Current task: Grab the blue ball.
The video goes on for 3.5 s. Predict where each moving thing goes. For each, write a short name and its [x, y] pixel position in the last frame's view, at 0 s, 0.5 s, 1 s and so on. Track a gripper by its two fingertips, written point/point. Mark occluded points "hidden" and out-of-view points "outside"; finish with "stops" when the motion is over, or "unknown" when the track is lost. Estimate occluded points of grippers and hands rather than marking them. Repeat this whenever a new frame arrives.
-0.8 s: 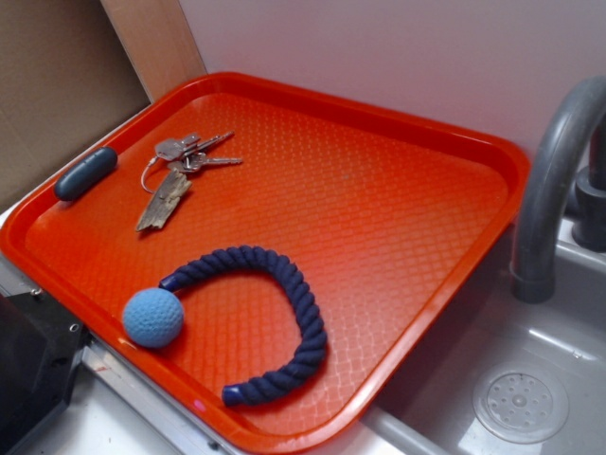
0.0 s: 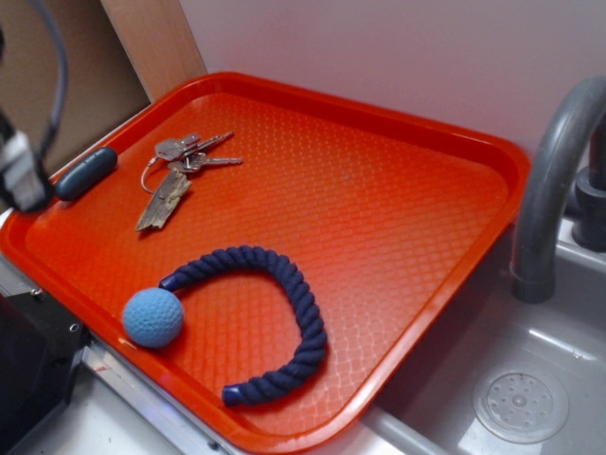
light blue ball: [153, 318] [153, 318] [153, 318] [161, 324] [171, 337] [168, 324] [117, 244] [77, 181]
robot's right gripper: [13, 161]/[43, 185] [60, 236]/[88, 276] [82, 243]/[112, 281] [146, 278]/[177, 307] [164, 316]/[186, 353] [192, 323]/[209, 359] [156, 294]/[170, 322] [67, 140]/[94, 147]

